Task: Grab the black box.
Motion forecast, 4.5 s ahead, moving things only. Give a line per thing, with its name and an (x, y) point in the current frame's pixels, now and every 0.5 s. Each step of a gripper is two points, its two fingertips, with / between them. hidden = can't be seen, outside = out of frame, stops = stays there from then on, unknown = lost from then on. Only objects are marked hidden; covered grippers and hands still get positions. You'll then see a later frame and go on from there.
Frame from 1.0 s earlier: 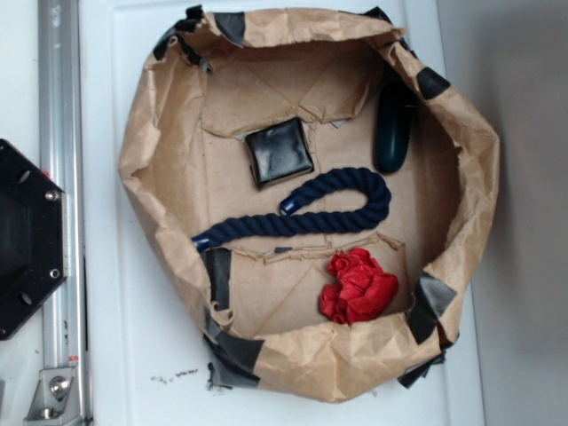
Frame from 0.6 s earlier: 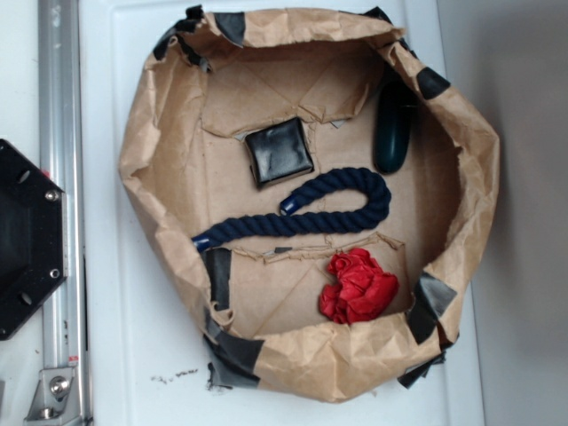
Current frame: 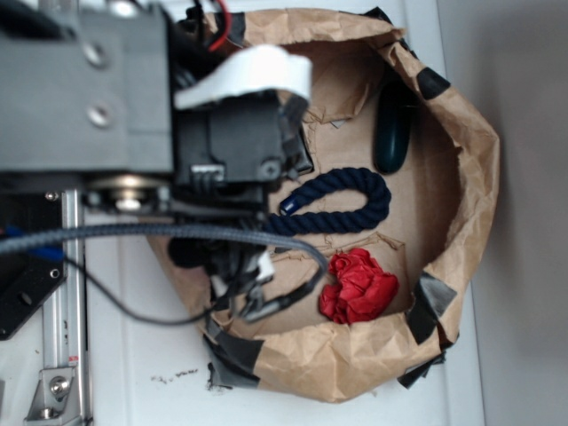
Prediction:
black box: (279, 152) hidden hidden hidden hidden hidden (314, 148) hidden hidden hidden
robot gripper: (236, 253)/(238, 134) (271, 219)/(266, 115) (275, 207)/(275, 112) (278, 195)/(285, 108) (293, 197)/(299, 114) (285, 203)/(292, 119) (274, 179)/(280, 99) (329, 187)/(337, 107) (349, 191)/(348, 116) (350, 186)/(347, 119)

